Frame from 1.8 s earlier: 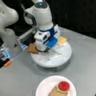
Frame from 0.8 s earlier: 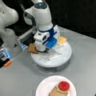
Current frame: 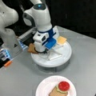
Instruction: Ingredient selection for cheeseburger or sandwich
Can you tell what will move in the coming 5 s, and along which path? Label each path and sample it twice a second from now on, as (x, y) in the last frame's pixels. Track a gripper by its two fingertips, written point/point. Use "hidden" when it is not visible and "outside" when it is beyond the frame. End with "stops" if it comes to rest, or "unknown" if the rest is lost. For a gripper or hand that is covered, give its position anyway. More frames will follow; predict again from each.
bread slice: (34, 49) (34, 49) (34, 49) (33, 49) (33, 50) (34, 51) (34, 53) (34, 54) (35, 56) (36, 56) (37, 57)
yellow cheese slice: (62, 40) (62, 40) (62, 40) (62, 40) (61, 40) (59, 39) (56, 39) (54, 38) hidden hidden hidden
brown burger patty: hidden hidden hidden hidden hidden hidden (39, 42) (37, 44) (36, 44) (36, 45) (35, 46)
gripper: (46, 53)/(54, 46) (47, 53)/(54, 46) (47, 54)/(54, 47) (48, 54)/(54, 47) (49, 55)/(53, 47) (49, 55)/(53, 47) (50, 55)/(52, 47) (51, 55)/(51, 47) (52, 55)/(51, 47) (53, 54)/(50, 47) (53, 54)/(50, 47)

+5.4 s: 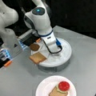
bread slice: (38, 58) (39, 59) (40, 59) (40, 59) (40, 59) (41, 60) (41, 60) (41, 60) (41, 60) stops
yellow cheese slice: hidden (45, 40) (45, 40) (45, 40) (44, 40) (44, 40) (44, 40) stops
brown burger patty: (35, 47) (34, 48) (34, 49) (34, 49) (34, 49) (34, 50) (34, 50) (34, 50) stops
gripper: (54, 54)/(49, 47) (54, 53)/(49, 47) (55, 53)/(49, 47) (55, 53)/(49, 47) (55, 53)/(49, 46) (55, 52)/(50, 46) (55, 52)/(50, 46) (54, 52)/(50, 44) (54, 51)/(50, 44) (55, 50)/(51, 42) (56, 48)/(51, 41)

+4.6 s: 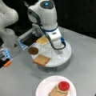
gripper: (55, 49)/(51, 42) (56, 48)/(51, 40) (54, 48)/(52, 39) (51, 46)/(52, 37) (47, 44)/(53, 35) (45, 42)/(53, 34) (43, 41)/(52, 32) (38, 42)/(48, 31) (33, 49)/(41, 37) (29, 53)/(36, 41) (28, 59)/(33, 47)

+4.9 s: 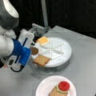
gripper: (28, 58)/(34, 45) (29, 63)/(34, 50) (31, 65)/(35, 53) (33, 68)/(36, 56) (34, 68)/(37, 56) (35, 67)/(38, 55) (36, 66)/(38, 55) (36, 65)/(38, 54) (37, 66)/(38, 54) (37, 65)/(38, 55) (38, 61)/(38, 58)

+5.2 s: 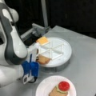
bread slice: (42, 60) (42, 61) (39, 61) (40, 62) (41, 63) (47, 67) (52, 75) (56, 80) (58, 84) (59, 87) (60, 88)
gripper: (38, 60)/(38, 59) (37, 61)/(38, 60) (34, 62)/(34, 60) (33, 63)/(33, 61) (35, 63)/(36, 61) (41, 67)/(41, 65) (46, 76)/(47, 74) (50, 82)/(51, 80) (53, 86)/(53, 84) (53, 87)/(53, 86) (53, 89)/(53, 87)

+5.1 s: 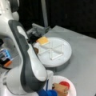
bread slice: (60, 88) (60, 89) (60, 90) (59, 89) (57, 86) (56, 85) (58, 85) (59, 86) (59, 86) stops
gripper: (53, 89)/(54, 87) (56, 91)/(56, 89) (54, 91)/(55, 89) (53, 90)/(53, 88) (50, 87)/(51, 85) (50, 85)/(50, 83) (52, 85)/(53, 83) (53, 86)/(54, 84) (53, 87)/(53, 85) stops

